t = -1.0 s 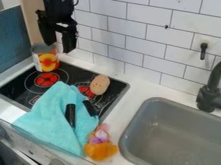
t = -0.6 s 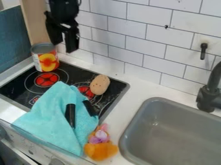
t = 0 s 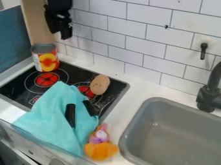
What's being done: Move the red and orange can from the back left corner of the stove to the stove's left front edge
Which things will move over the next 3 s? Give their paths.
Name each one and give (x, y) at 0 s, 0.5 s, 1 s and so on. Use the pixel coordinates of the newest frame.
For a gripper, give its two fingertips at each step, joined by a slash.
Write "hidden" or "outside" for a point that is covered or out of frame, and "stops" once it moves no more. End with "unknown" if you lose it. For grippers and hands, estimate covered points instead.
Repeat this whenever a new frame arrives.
red and orange can: (45, 58) (45, 58) (45, 58) (37, 63) (25, 71) (15, 77) (12, 79)
black robot gripper: (54, 32)/(66, 39) (51, 37)/(63, 43) (47, 39)/(61, 45) (41, 59)/(55, 64) (26, 63)/(42, 68) (12, 61)/(30, 66) (8, 62)/(26, 69)

